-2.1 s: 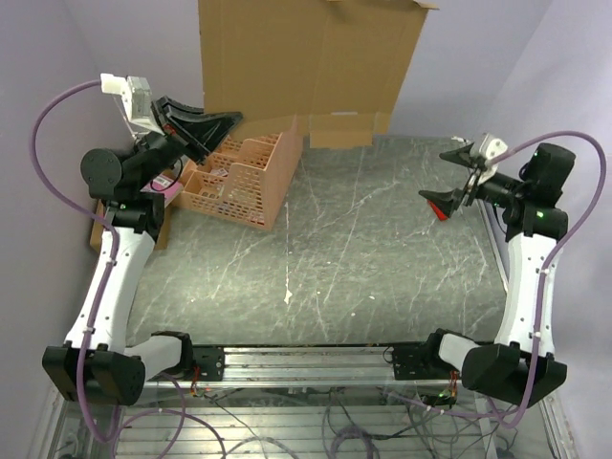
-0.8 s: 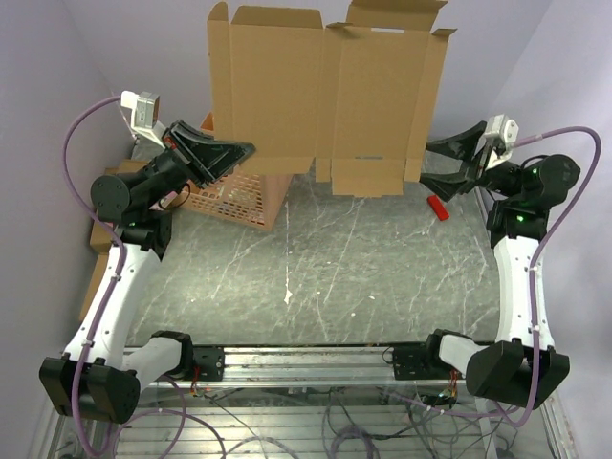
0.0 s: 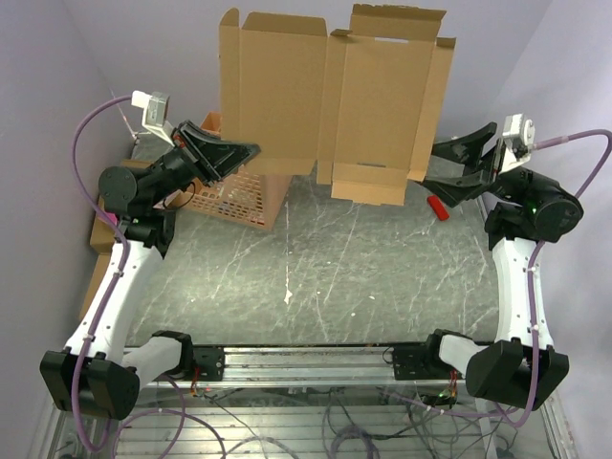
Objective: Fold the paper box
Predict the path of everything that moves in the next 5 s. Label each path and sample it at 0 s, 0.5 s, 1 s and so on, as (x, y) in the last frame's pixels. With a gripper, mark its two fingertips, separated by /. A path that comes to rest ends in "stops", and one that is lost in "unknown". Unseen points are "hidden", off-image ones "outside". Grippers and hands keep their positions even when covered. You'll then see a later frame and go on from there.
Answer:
brown cardboard box blank: (332, 102) (332, 103) (332, 103) (330, 100) (322, 79) (322, 64) (352, 94) (393, 127) (398, 130) (399, 131) (401, 135)
robot's left gripper: (258, 147)/(258, 147) (259, 147)/(259, 147) (259, 149)/(259, 149) (260, 150)/(260, 150) (253, 136)/(253, 136) (265, 117)/(265, 117) (307, 145)/(307, 145) (350, 168)/(350, 168) stops
robot's right gripper: (416, 175)/(425, 147) (413, 166)/(417, 150) (415, 155)/(417, 148) (416, 150)/(417, 149) (416, 171)/(425, 152) (409, 171)/(427, 140) (410, 188)/(431, 143) (392, 207)/(406, 162) (397, 195)/(414, 156) (403, 178)/(419, 147) (394, 191)/(410, 149)

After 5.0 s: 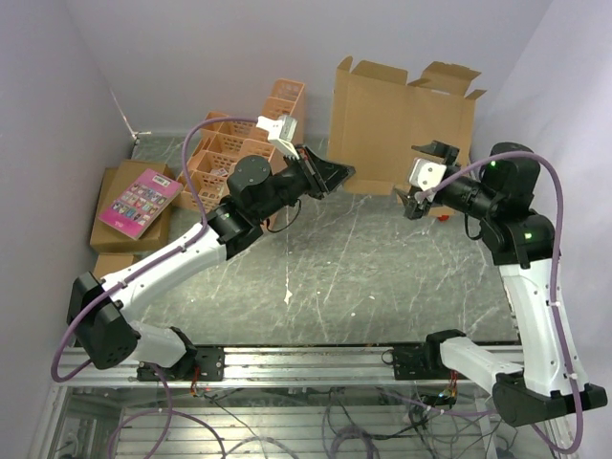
brown cardboard box blank: (402, 135) (397, 133) (398, 133) (399, 134) (400, 134) (401, 134) (390, 133) (369, 155) (349, 197) (345, 215) (345, 222)
robot's left gripper: (353, 169)/(353, 169) (352, 168)/(352, 168) (352, 167)/(352, 167) (353, 168)/(353, 168) (359, 170)/(359, 170) (363, 171)/(363, 171) (359, 170)/(359, 170) (309, 174)/(309, 174) (291, 214)/(291, 214) (289, 225)/(289, 225) (291, 228)/(291, 228)
robot's right gripper: (395, 187)/(411, 148) (395, 208)/(408, 166) (400, 193)/(415, 157) (404, 177)/(418, 149) (401, 178)/(416, 150) (400, 177)/(417, 146) (397, 181)/(416, 145) (396, 191)/(420, 148) (407, 175)/(433, 139) (409, 215)/(424, 181) (411, 212)/(422, 190)

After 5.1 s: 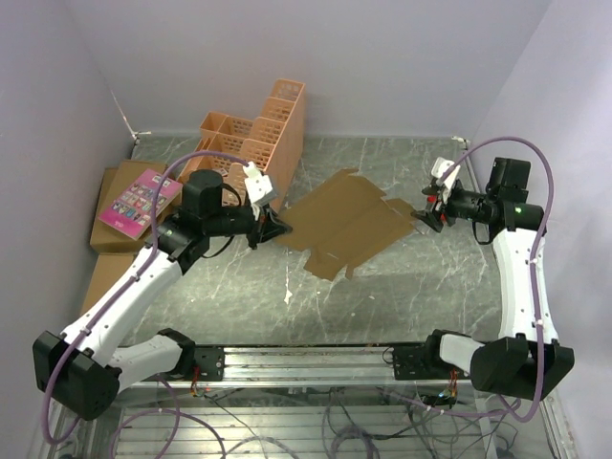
brown cardboard box blank: (345, 223) (341, 202) (338, 181) (355, 161) (362, 151) (368, 142) (380, 132) (392, 127) (385, 135) (370, 181) (356, 204)
robot's left gripper: (291, 229)/(291, 229) (289, 222)/(289, 222) (280, 202)/(280, 202) (286, 189)/(286, 189) (285, 186)/(285, 186) (292, 180)/(292, 180) (318, 176)/(318, 176) (325, 163)/(325, 163) (318, 165)/(318, 165) (311, 196)/(311, 196) (299, 217)/(299, 217)
robot's right gripper: (412, 212)/(421, 192) (409, 216)/(424, 188) (411, 212)/(431, 197) (402, 197)/(412, 182) (412, 185)/(414, 175) (416, 173)/(415, 171) (416, 166)/(415, 164) (417, 168)/(416, 166) (410, 175)/(410, 173) (400, 205)/(409, 198) (407, 233)/(431, 213)

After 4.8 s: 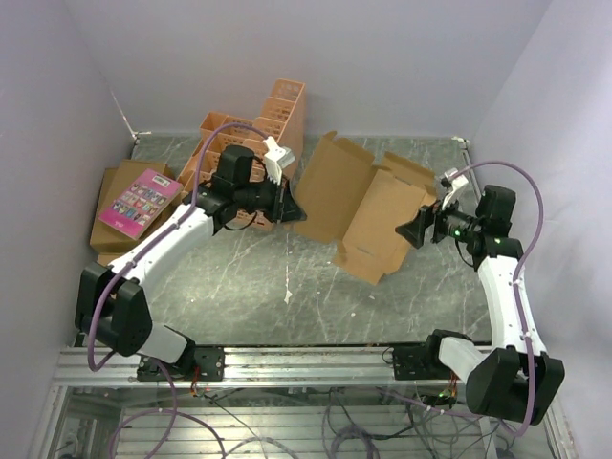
brown cardboard box blank: (361, 207) (349, 200) (341, 201) (337, 204) (336, 204) (345, 228) (338, 220) (338, 245) (342, 248) (329, 218) (327, 233)
robot's left gripper: (306, 217)/(306, 217) (293, 209)/(293, 209) (290, 212)/(290, 212) (288, 214)/(288, 214) (291, 204)/(291, 204) (305, 218)/(305, 218) (309, 205)/(309, 205) (317, 230)/(317, 230) (319, 233)/(319, 233) (308, 207)/(308, 207) (308, 223)/(308, 223)
robot's right gripper: (397, 227)/(418, 214) (413, 209)/(436, 180) (401, 192)/(415, 161) (404, 182)/(405, 179) (398, 191)/(398, 190) (398, 220)/(398, 219) (392, 221)/(392, 220) (384, 230)/(385, 229) (390, 231)/(391, 230) (378, 208)/(378, 208) (374, 216)/(375, 215)

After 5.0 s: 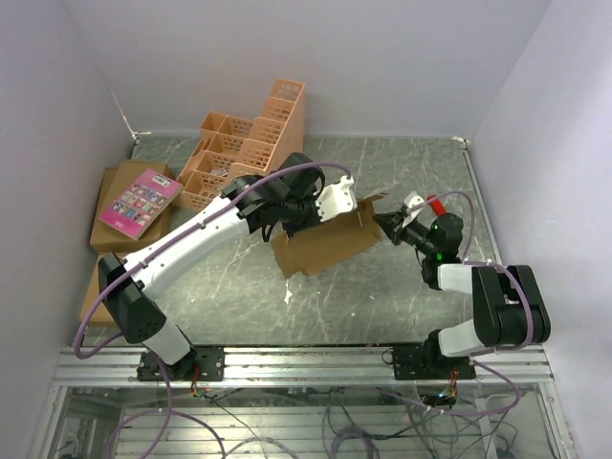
brown cardboard box blank: (327, 235) (337, 238) (334, 223) (337, 202) (342, 196) (342, 192) (344, 188) (354, 198) (334, 200) stops
robot's left gripper: (308, 224)/(308, 224) (308, 219)/(308, 219) (295, 223)/(295, 223) (294, 216)/(294, 216) (298, 214)/(298, 214) (299, 213)/(299, 213) (305, 214)/(305, 214) (315, 219)/(315, 219) (303, 213)/(303, 213) (304, 201)/(304, 201) (309, 199)/(309, 199)
robot's right gripper: (374, 216)/(375, 215) (380, 223)/(392, 208) (397, 224)/(415, 204) (379, 237)/(393, 236) (371, 214)/(378, 214) (375, 211)/(377, 211) (375, 205)/(375, 205) (371, 206)/(371, 205) (364, 232)/(364, 233) (370, 211)/(373, 210) (391, 200)/(405, 182)

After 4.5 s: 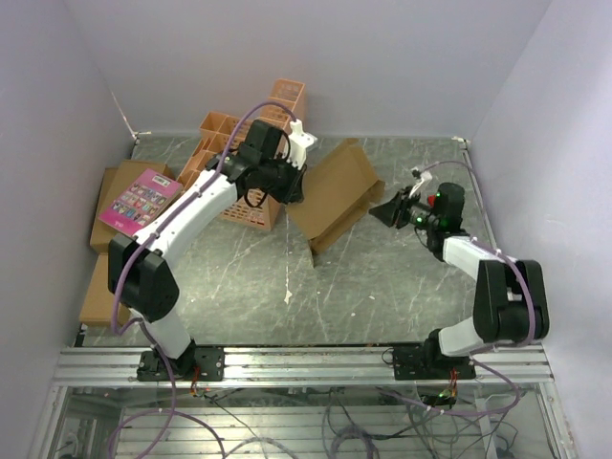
brown cardboard box blank: (335, 195) (337, 198) (340, 200) (341, 202) (340, 203) (339, 205) (338, 205) (337, 206) (337, 209) (338, 214) (338, 219)
robot's left gripper: (304, 201)/(304, 201) (309, 199)/(309, 199) (310, 197)/(310, 197) (309, 197)/(309, 197) (308, 197)/(308, 197) (308, 198)/(308, 198) (307, 198)/(307, 198) (307, 196)/(307, 196) (311, 195)/(311, 195) (319, 198)/(319, 198) (318, 200)/(318, 200)
robot's right gripper: (370, 210)/(374, 209) (391, 200)/(405, 182) (386, 207)/(395, 191) (387, 204)/(388, 202) (381, 213)/(383, 212) (380, 221)/(381, 219) (380, 224)/(384, 220) (382, 222)/(383, 220) (384, 219)/(385, 219) (384, 219)/(385, 219) (379, 222)/(382, 220)

